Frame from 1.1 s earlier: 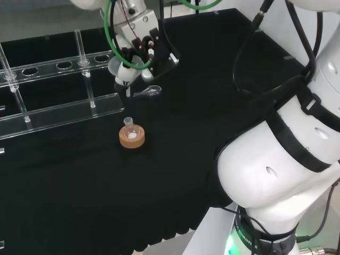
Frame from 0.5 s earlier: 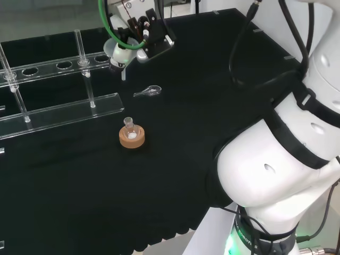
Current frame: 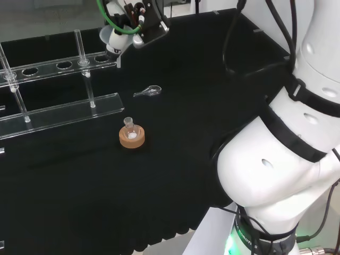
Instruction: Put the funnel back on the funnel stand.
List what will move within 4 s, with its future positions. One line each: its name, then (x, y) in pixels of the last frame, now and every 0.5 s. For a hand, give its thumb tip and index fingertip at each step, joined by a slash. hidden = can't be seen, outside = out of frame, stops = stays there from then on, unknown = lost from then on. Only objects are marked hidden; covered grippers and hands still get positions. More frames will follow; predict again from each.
translucent plastic funnel: (114, 41) (110, 30) (107, 28) (103, 30) (101, 36) (101, 44) (101, 48) (101, 52) (100, 55)
robot hand: (110, 55)/(115, 34) (106, 44)/(112, 23) (102, 40)/(108, 20) (98, 43)/(104, 22) (96, 48)/(102, 29) (97, 55)/(102, 35) (98, 57)/(103, 38) (95, 57)/(101, 37) (92, 57)/(100, 36)

